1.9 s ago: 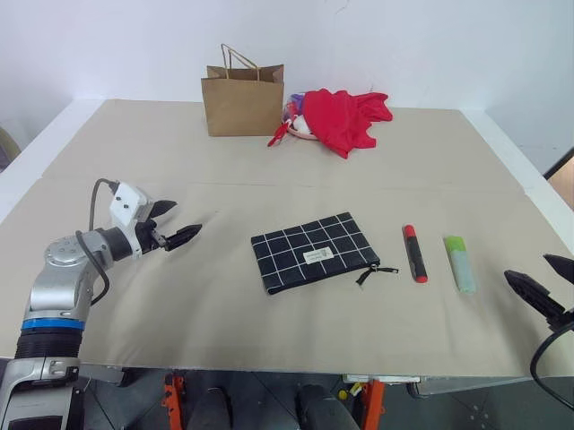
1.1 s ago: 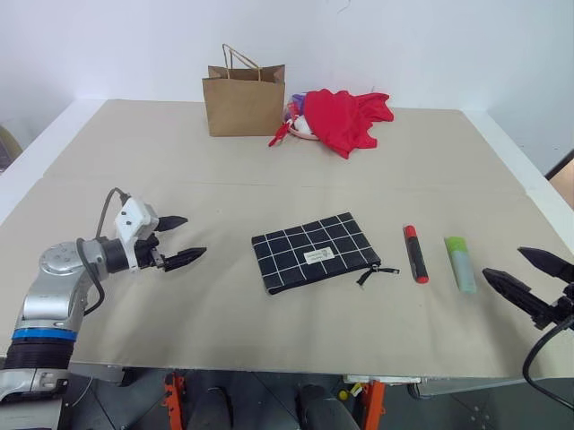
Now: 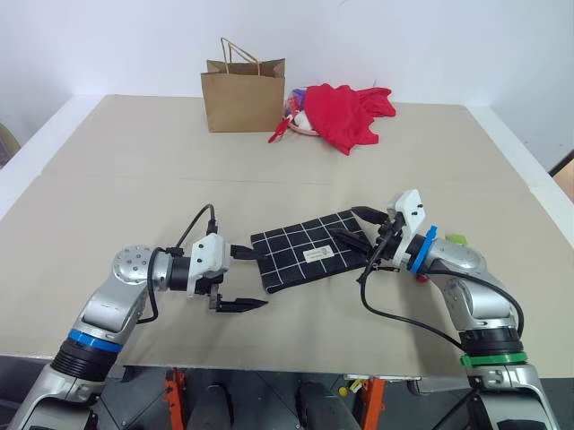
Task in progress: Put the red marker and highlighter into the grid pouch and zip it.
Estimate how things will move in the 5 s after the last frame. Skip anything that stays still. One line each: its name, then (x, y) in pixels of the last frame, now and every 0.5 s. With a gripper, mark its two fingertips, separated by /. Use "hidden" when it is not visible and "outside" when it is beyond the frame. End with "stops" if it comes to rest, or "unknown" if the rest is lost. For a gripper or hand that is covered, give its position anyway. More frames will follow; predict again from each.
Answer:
left gripper: (266, 257)/(268, 303) (274, 261)/(273, 309) (279, 263)/(274, 311) (292, 250)/(289, 279) (300, 249)/(298, 257) (300, 253)/(299, 256) (293, 248)/(293, 251) (292, 250)/(292, 253) (291, 250)/(291, 254) (296, 249)/(296, 253) (303, 250)/(303, 253)
right gripper: (351, 209)/(329, 231) (342, 235)/(334, 244) (336, 245)/(334, 248) (336, 245)/(334, 249) (343, 237)/(337, 247) (363, 215)/(344, 242) (376, 233)/(356, 266) (381, 238)/(363, 265) (372, 248)/(365, 258) (329, 251)/(328, 255) (290, 244)/(288, 248)

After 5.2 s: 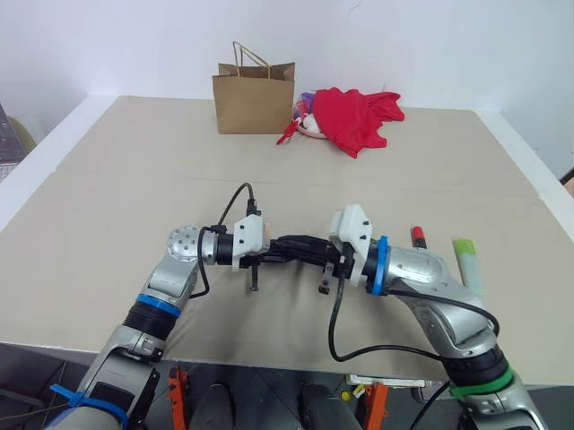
red and black marker: (421, 255) (421, 255) (421, 255) (421, 255) (406, 258) (391, 262) (386, 265) (394, 267) (394, 263) (367, 256) (358, 255)
right gripper: (275, 239)/(274, 244) (280, 228)/(275, 241) (372, 237)/(347, 249) (432, 263)/(396, 266) (420, 263)/(397, 272) (408, 263)/(398, 277) (405, 263)/(402, 281) (414, 267)/(410, 282) (415, 263)/(411, 279) (382, 253)/(378, 269) (364, 245)/(358, 268)

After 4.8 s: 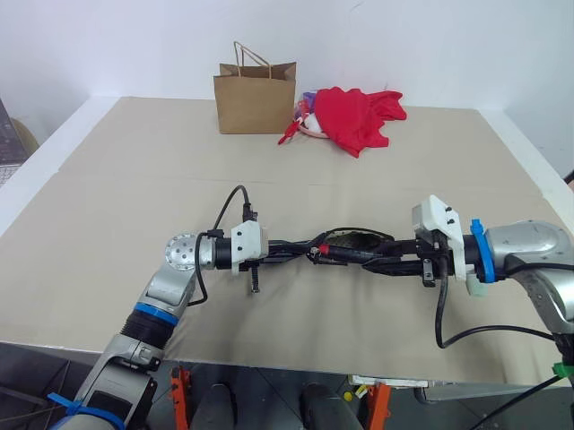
black grid-patterned pouch: (330, 248) (335, 248) (335, 251) (334, 254) (334, 255) (334, 255) stops
green highlighter: (471, 266) (471, 266) (471, 266) (471, 266) (466, 266) (441, 266) (416, 267) (399, 271) (389, 269) (377, 268) (368, 266)
left gripper: (309, 247)/(309, 251) (317, 252)/(317, 255) (315, 253)/(315, 257) (313, 255)/(313, 259) (312, 256)/(312, 260) (313, 257)/(313, 260) (314, 257)/(314, 261) stops
right gripper: (368, 250)/(361, 266) (359, 237)/(353, 270) (407, 252)/(388, 271) (455, 267)/(422, 273) (478, 273)/(446, 274) (454, 268)/(433, 278) (430, 263)/(420, 282) (413, 265)/(408, 286) (402, 262)/(396, 283) (392, 260)/(386, 282) (393, 256)/(390, 286)

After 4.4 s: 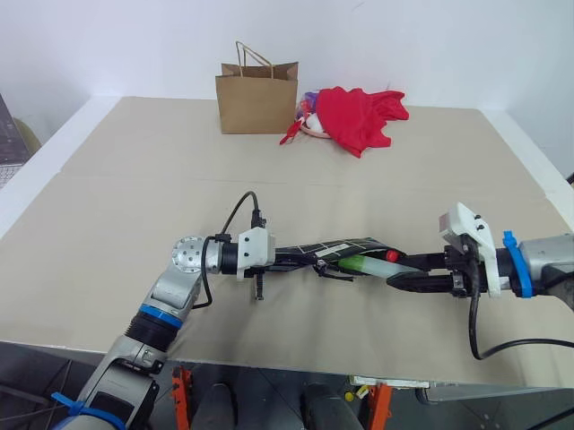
green highlighter: (379, 268) (370, 266) (361, 265) (353, 263) (353, 263) hidden hidden hidden hidden hidden hidden
right gripper: (392, 261)/(386, 281) (393, 257)/(389, 285) (394, 254)/(392, 289) (392, 257)/(391, 289) (363, 273)/(363, 279) (334, 273)/(336, 292) (332, 281)/(335, 304) (331, 280)/(332, 285) (361, 275)/(362, 279) (406, 274)/(406, 278) (418, 274)/(418, 279)

